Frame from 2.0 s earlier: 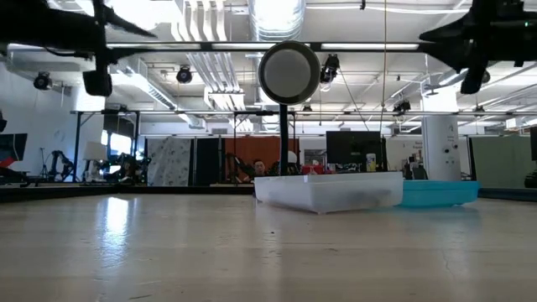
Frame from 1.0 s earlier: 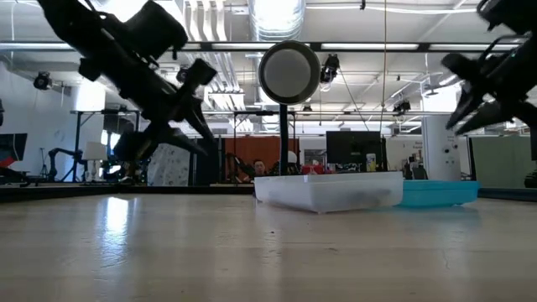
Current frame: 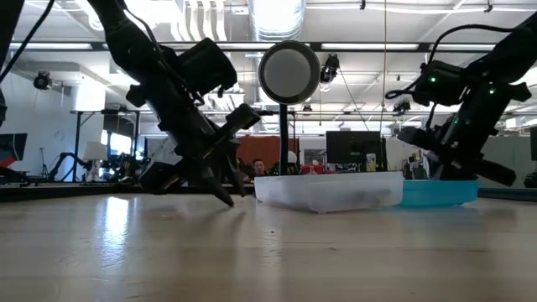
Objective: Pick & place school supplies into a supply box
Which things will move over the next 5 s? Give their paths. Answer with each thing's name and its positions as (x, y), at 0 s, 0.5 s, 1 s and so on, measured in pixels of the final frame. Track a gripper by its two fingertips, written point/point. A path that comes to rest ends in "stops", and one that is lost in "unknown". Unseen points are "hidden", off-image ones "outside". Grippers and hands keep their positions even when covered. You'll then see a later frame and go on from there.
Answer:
translucent supply box with teal hinged lid: (363, 192) (356, 180) (348, 168) (364, 165) (414, 174) (457, 181) (466, 182) (470, 182) (470, 182) (473, 182) (479, 182)
robot's left gripper: (235, 203)/(244, 197) (246, 196)/(254, 189) (248, 193)/(256, 187) (249, 192)/(257, 185) (247, 193)/(256, 187) (273, 170)/(281, 162) (387, 191)/(396, 182) (397, 204)/(405, 197) (388, 184)/(397, 177) (384, 200)/(393, 193) (396, 203)/(405, 197)
robot's right gripper: (429, 201)/(429, 201) (407, 184)/(407, 184) (377, 150)/(377, 150) (346, 108)/(346, 108) (313, 125)/(313, 125) (397, 132)/(397, 132) (431, 164)/(431, 164) (435, 167)/(435, 167) (433, 167)/(433, 167) (430, 167)/(430, 167) (429, 170)/(429, 170)

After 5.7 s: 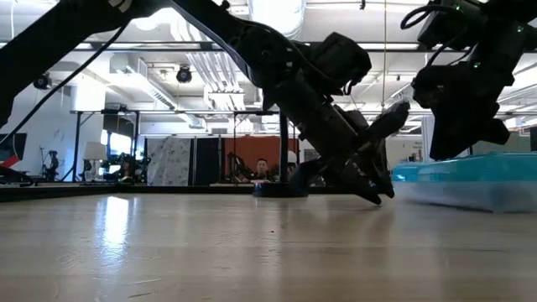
translucent supply box with teal hinged lid: (487, 182) (495, 182) (497, 182) (463, 182) (438, 182) (433, 182) (438, 182) stops
robot's left gripper: (380, 200)/(389, 196) (364, 187)/(374, 183) (354, 190)/(363, 186) (341, 182)/(351, 178) (281, 166)/(289, 160) (329, 157)/(336, 151) (369, 186)/(377, 180) (347, 195)/(355, 191) (287, 84)/(291, 75) (215, 37)/(213, 24) (175, 37)/(170, 24)
robot's right gripper: (438, 169)/(443, 172) (444, 151)/(451, 153) (477, 140)/(486, 141) (447, 165)/(454, 167) (431, 138)/(438, 141) (422, 146)/(430, 150) (427, 157)/(433, 160) (413, 135)/(419, 139) (409, 73)/(412, 77) (420, 48)/(418, 56) (423, 78)/(422, 86)

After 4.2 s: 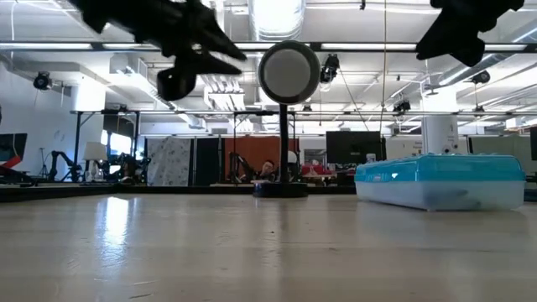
robot's left gripper: (245, 72)/(249, 62) (193, 32)/(190, 19) (161, 51)/(157, 39) (157, 82)/(154, 70) (147, 64)/(143, 52) (142, 34)/(139, 24) (142, 79)/(141, 70) (140, 89)/(139, 80) stops
robot's right gripper: (416, 54)/(417, 60) (418, 50)/(416, 59) (432, 107)/(432, 112) (433, 109)/(432, 115) (420, 97)/(420, 102) (413, 81)/(413, 87) (413, 81)/(413, 87) (412, 83)/(412, 89) (412, 85)/(412, 91) (412, 85)/(412, 90) (434, 53)/(429, 61)

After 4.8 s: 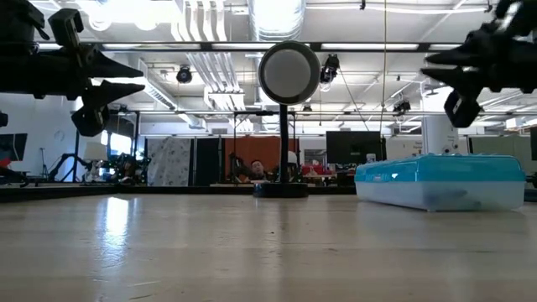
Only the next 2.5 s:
robot's right gripper: (418, 68)/(416, 76) (430, 56)/(426, 64) stops

